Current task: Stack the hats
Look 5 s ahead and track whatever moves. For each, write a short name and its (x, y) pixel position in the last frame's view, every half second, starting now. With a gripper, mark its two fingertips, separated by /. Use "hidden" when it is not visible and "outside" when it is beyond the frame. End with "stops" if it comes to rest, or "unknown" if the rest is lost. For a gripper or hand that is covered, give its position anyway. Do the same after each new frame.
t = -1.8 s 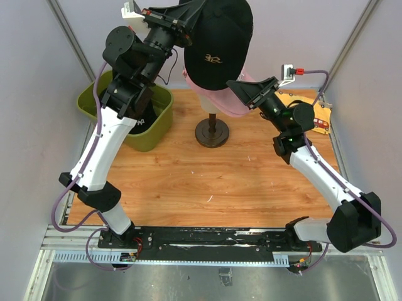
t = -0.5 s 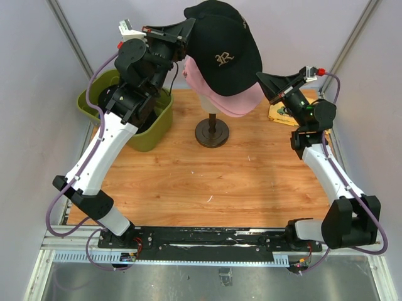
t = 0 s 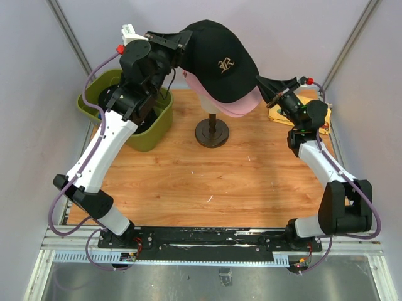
robot's left gripper: (189, 34)/(189, 32) (174, 39)/(176, 32) (166, 54)/(168, 47) (180, 55)/(182, 48) (185, 53)/(187, 47) (186, 54)/(186, 53) (181, 57)/(183, 53) (182, 57)/(182, 57) (181, 57)/(181, 57) (181, 60)/(182, 59) (180, 63)/(180, 63)

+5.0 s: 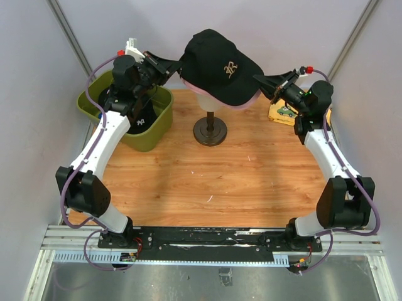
robot's left gripper: (180, 63)/(180, 63) (179, 64)/(179, 63) (181, 66)/(181, 65) (180, 66)/(181, 65) (175, 66)/(178, 61) (172, 57)/(174, 51) (181, 56)/(184, 51) (184, 56)/(187, 51) (185, 56)/(188, 52) (186, 51)/(188, 49) (183, 55)/(183, 55)
robot's right gripper: (254, 77)/(254, 78) (254, 72)/(254, 73) (256, 73)/(255, 75) (256, 74)/(255, 76) (255, 71)/(255, 73) stops

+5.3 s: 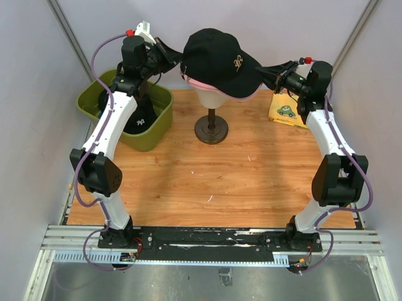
robot's left gripper: (182, 56)/(182, 56) (184, 57)/(184, 57) (184, 58)/(184, 58) (182, 57)/(183, 57) (181, 58)/(181, 57) (180, 64)/(180, 64) (181, 64)/(181, 64) (185, 63)/(185, 63) (180, 67)/(185, 63) (170, 69)/(175, 63) (161, 69)/(167, 63)
robot's right gripper: (257, 70)/(256, 72) (258, 73)/(258, 76) (260, 71)/(259, 73) (262, 66)/(261, 68) (262, 62)/(262, 64) (261, 64)/(260, 66) (260, 68)/(260, 69) (263, 73)/(262, 74) (264, 75)/(262, 80) (266, 76)/(263, 84) (269, 76)/(267, 84)

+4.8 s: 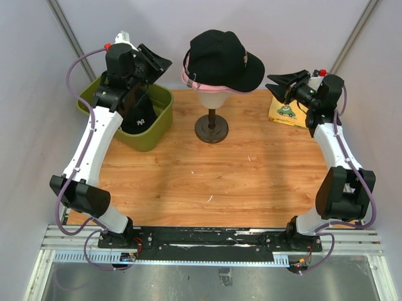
robot's left gripper: (164, 67)/(170, 62) (155, 69)/(162, 62) (168, 57)/(174, 51) (174, 52)/(180, 48) (182, 52)/(189, 48) (181, 53)/(188, 50) (181, 54)/(188, 50) (180, 52)/(187, 49) (177, 59)/(184, 55) (173, 58)/(180, 54) (171, 58)/(179, 55)
robot's right gripper: (268, 77)/(266, 84) (270, 78)/(268, 85) (271, 76)/(270, 83) (273, 70)/(272, 77) (272, 69)/(272, 77) (272, 69)/(272, 77) (272, 69)/(273, 76) (272, 69)/(273, 76) (273, 68)/(273, 76) (270, 68)/(271, 75) (266, 69)/(268, 76)

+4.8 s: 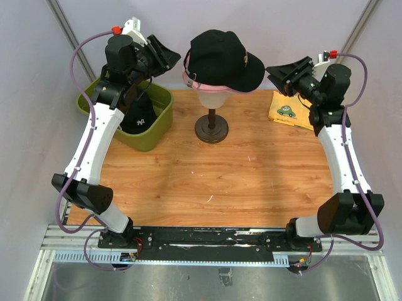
robot's left gripper: (172, 59)/(179, 55) (170, 56)/(177, 52) (169, 56)/(176, 52) (169, 59)/(177, 55) (169, 57)/(176, 53) (164, 60)/(173, 56) (156, 70)/(164, 64) (153, 82)/(161, 77) (146, 94)/(155, 88) (143, 102)/(152, 96) (140, 107)/(149, 101)
robot's right gripper: (267, 69)/(268, 75) (264, 69)/(265, 76) (262, 68)/(263, 75) (260, 68)/(261, 74) (261, 65)/(262, 71) (260, 66)/(261, 72) (260, 67)/(262, 74) (259, 73)/(262, 79) (253, 83)/(257, 88) (247, 91)/(253, 95) (239, 100)/(246, 102)

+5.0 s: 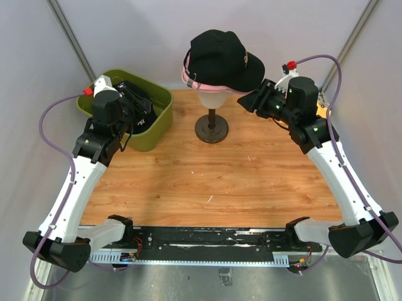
black cap with white logo: (129, 107) (129, 107) (129, 107) (129, 107) (129, 107) (129, 107) (129, 107) (129, 107) (129, 107) (126, 106) (122, 100)
robot's left gripper: (140, 108)/(148, 101) (135, 117)/(143, 108) (123, 121)/(131, 110) (118, 112)/(125, 100) (113, 107)/(120, 95) (115, 108)/(123, 95) (117, 110)/(124, 98) (119, 108)/(125, 97) (125, 104)/(125, 103) (118, 96)/(118, 96) (113, 84)/(113, 84)
robot's right gripper: (239, 100)/(246, 103) (230, 116)/(238, 117) (205, 137)/(214, 134) (190, 148)/(198, 144) (173, 143)/(182, 139) (162, 136)/(172, 132) (158, 137)/(168, 133) (150, 147)/(161, 140) (151, 147)/(161, 140) (151, 147)/(161, 139) (156, 142)/(166, 134)

